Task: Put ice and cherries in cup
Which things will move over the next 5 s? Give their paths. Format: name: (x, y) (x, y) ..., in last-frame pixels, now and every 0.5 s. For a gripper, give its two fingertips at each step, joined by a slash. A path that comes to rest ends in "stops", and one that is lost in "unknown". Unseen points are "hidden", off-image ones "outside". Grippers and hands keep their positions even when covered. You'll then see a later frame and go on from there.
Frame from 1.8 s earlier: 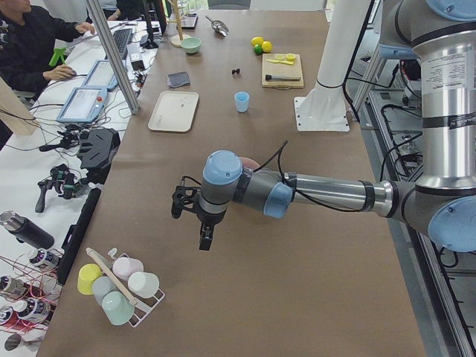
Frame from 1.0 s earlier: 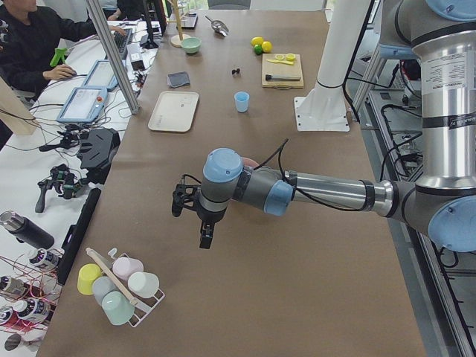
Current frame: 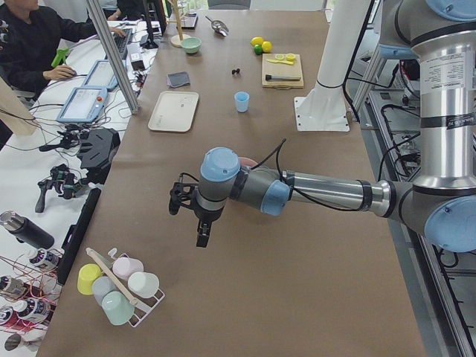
robot's left gripper: (200, 243)/(204, 218) (197, 245)/(202, 220) (201, 244)/(206, 218) (209, 235)/(214, 209) (211, 204)/(218, 181) (213, 164)/(225, 148) (211, 156)/(225, 143) (214, 164)/(227, 151) (218, 168)/(231, 155) (220, 172)/(231, 160) (221, 173)/(232, 161)

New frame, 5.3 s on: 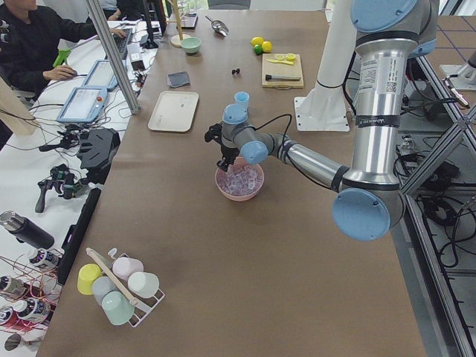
clear ice cube: hidden hidden hidden hidden hidden hidden (223, 168) (222, 168) (220, 167) (218, 157) (217, 146)
robot's left gripper: (224, 172)/(232, 164) (228, 167)/(229, 166) (226, 170)/(231, 164) (223, 172)/(233, 158) (222, 172)/(232, 159) (221, 172)/(231, 159) (221, 171)/(230, 160) (222, 170)/(229, 160) (222, 170)/(228, 162) (224, 167)/(227, 163) (220, 157)/(224, 153)

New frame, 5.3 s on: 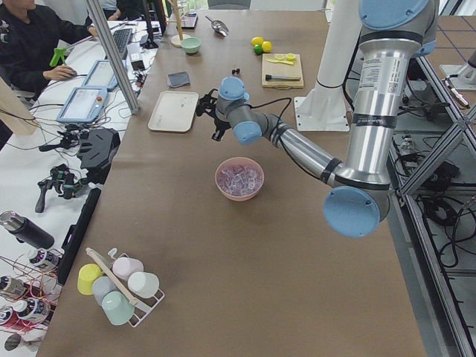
clear ice cube: (216, 140) (225, 124) (235, 108) (242, 96) hidden hidden hidden hidden hidden hidden hidden
robot's left gripper: (218, 142)/(221, 137) (229, 101)/(231, 96) (239, 92)/(240, 87) (242, 95)/(244, 90) (246, 95)/(247, 90) (243, 97)/(245, 88) (235, 99)/(239, 84) (223, 109)/(228, 93) (224, 141)/(230, 124) (229, 165)/(235, 148) (230, 179)/(236, 162)

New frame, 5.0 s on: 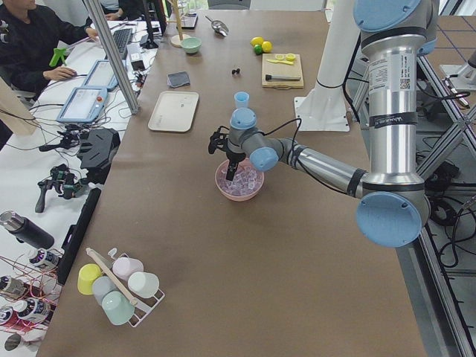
clear ice cube: (231, 186) (231, 186) (231, 186) (231, 186) (230, 184) (229, 180) (227, 176) (229, 159) (232, 134) (236, 109) hidden
robot's left gripper: (230, 179)/(236, 162) (230, 181)/(236, 166) (232, 185)/(237, 172) (232, 188)/(238, 176) (232, 188)/(237, 178) (233, 186)/(236, 181) (232, 179)/(234, 174) (226, 165)/(229, 160) (217, 124)/(219, 119) (229, 101)/(230, 96) (235, 93)/(235, 88)

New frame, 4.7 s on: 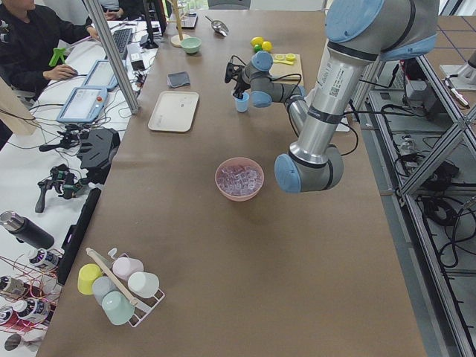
robot's left gripper: (234, 96)/(235, 91) (236, 92)/(236, 87) (240, 92)/(241, 88) (242, 95)/(244, 81) (243, 94)/(246, 78) (234, 117)/(241, 102) (232, 145)/(240, 130) (231, 164)/(238, 148) (234, 172)/(238, 155) (236, 176)/(240, 160) (237, 182)/(241, 166)

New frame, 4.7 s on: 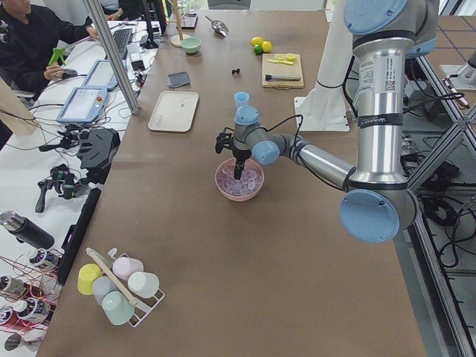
robot's left gripper: (238, 179)/(242, 163) (237, 183)/(241, 167) (238, 183)/(242, 168) (239, 179)/(241, 172) stops

